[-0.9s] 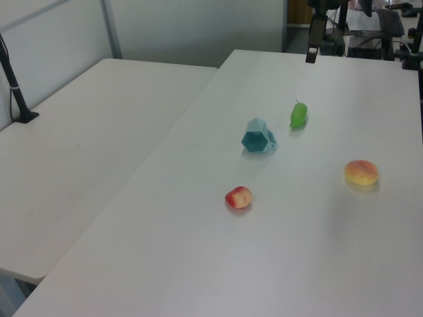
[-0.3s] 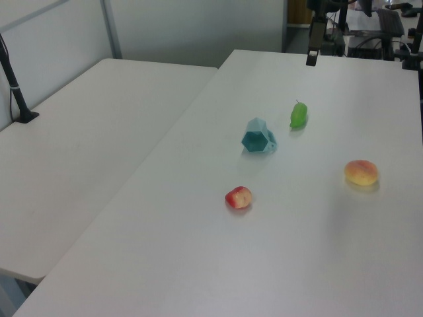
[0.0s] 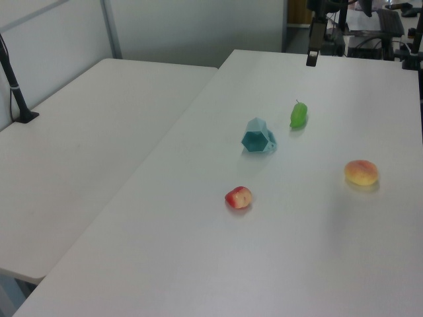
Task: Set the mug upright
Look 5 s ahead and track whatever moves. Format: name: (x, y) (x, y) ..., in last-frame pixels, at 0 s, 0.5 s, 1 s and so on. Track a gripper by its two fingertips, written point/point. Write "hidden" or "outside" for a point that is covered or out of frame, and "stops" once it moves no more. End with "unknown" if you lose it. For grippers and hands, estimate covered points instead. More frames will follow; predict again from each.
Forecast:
teal hexagonal mug: (258, 136) (258, 136) (258, 136) (258, 136) (258, 136) (258, 136) (258, 136) (258, 135) (256, 132) (250, 126) (250, 116)
gripper: (312, 55)/(309, 66) (310, 55)/(307, 66) (295, 54)/(290, 67) (279, 71)/(272, 89) (266, 86)/(254, 107) (260, 102)/(248, 125) (261, 115)/(250, 139) (262, 113)/(252, 136) (259, 117)/(254, 127) (253, 119)/(252, 121) (251, 110)/(250, 112)

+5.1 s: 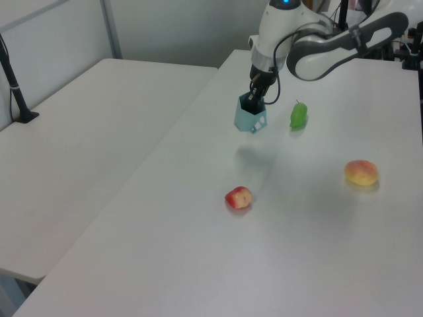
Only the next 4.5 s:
teal hexagonal mug: (251, 114) (267, 126) (281, 142) (287, 152) stops
gripper: (254, 109)/(253, 111) (265, 123)/(264, 125) (276, 138)/(277, 140) (282, 149)/(283, 151) (282, 149)/(286, 156) (273, 121)/(279, 137) (296, 72)/(293, 86) (323, 54)/(319, 66) (322, 45)/(315, 56) (313, 50)/(305, 61)

